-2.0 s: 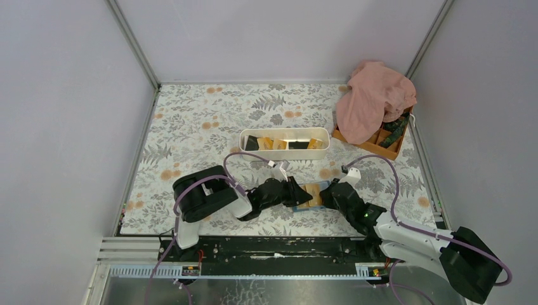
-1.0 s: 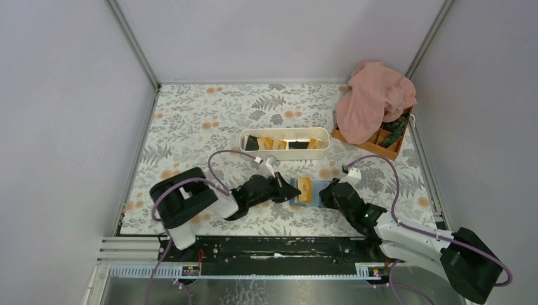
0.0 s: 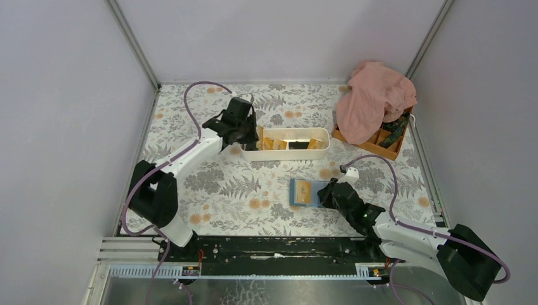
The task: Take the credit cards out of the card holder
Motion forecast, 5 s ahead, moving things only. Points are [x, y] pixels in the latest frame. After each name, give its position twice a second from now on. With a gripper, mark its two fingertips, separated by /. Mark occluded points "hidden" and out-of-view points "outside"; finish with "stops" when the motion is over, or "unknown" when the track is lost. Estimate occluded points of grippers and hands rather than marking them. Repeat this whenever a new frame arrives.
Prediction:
robot's left gripper: [258, 138]/[258, 138] [253, 139]/[253, 139] [256, 142]/[256, 142] [245, 138]/[250, 138] [291, 175]/[291, 175] [303, 188]/[303, 188] [306, 190]/[306, 190] [303, 191]/[303, 191] [301, 194]/[301, 194] [296, 199]/[296, 199] [298, 199]/[298, 199]
robot's right gripper: [319, 192]/[320, 192] [318, 192]/[319, 192] [318, 192]/[318, 192] [318, 191]/[319, 192] [320, 183]/[322, 183] [311, 183]/[315, 183] [306, 188]/[309, 188] [308, 194]/[308, 194] [310, 195]/[311, 195] stops

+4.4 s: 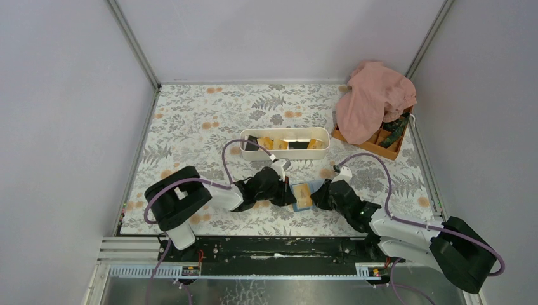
robot's right gripper: [312, 195]/[312, 195] [313, 195]/[313, 195] [313, 195]/[316, 195] [308, 195]/[313, 195] [309, 194]/[313, 194] [307, 194]/[311, 194] [306, 195]/[310, 195] [306, 194]/[310, 194] [299, 196]/[302, 196] [300, 198]/[303, 197] [302, 202]/[306, 201]

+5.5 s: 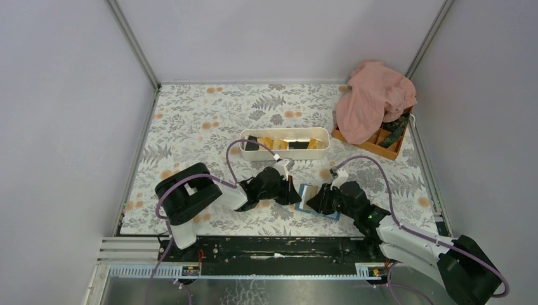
robot's right gripper: [307, 202]/[309, 202] [312, 199]/[315, 199] [315, 198]/[315, 198] [318, 198]/[319, 197] [322, 195]/[324, 195] [317, 196]/[323, 196] [313, 197]/[318, 197] [310, 195]/[315, 195] [304, 195]/[308, 195] [306, 195]/[310, 196] [313, 196]/[317, 196]

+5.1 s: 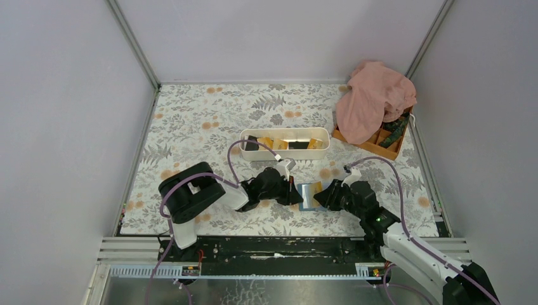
gold credit card: [316, 195] [318, 194] [321, 191] [316, 189] [308, 187] [298, 167] [288, 147] [278, 127] [262, 137] [257, 142] [258, 143]
robot's left gripper: [303, 199]/[303, 199] [303, 199]/[303, 199] [303, 199]/[303, 199] [298, 198]/[298, 198] [299, 189]/[301, 192] [302, 190]/[303, 191] [301, 182]/[301, 182] [277, 128]/[277, 128] [256, 138]/[256, 138] stops
robot's right gripper: [314, 196]/[318, 196] [319, 196]/[319, 196] [323, 193]/[323, 193] [324, 185]/[324, 185] [312, 189]/[312, 189] [308, 193]/[308, 193] [314, 186]/[319, 183] [317, 185]/[324, 184] [311, 183]/[318, 182] stops

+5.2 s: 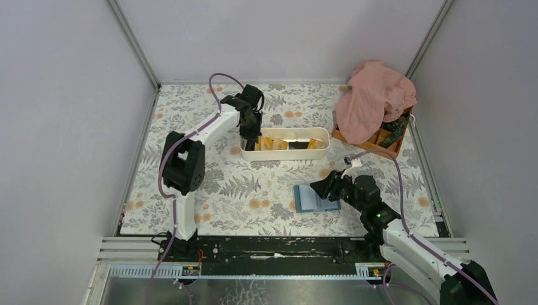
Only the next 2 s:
robot's left gripper: [256, 141]/[256, 141] [254, 140]/[257, 140] [246, 140]/[253, 139] [231, 139]/[238, 138] [229, 163]/[236, 162]

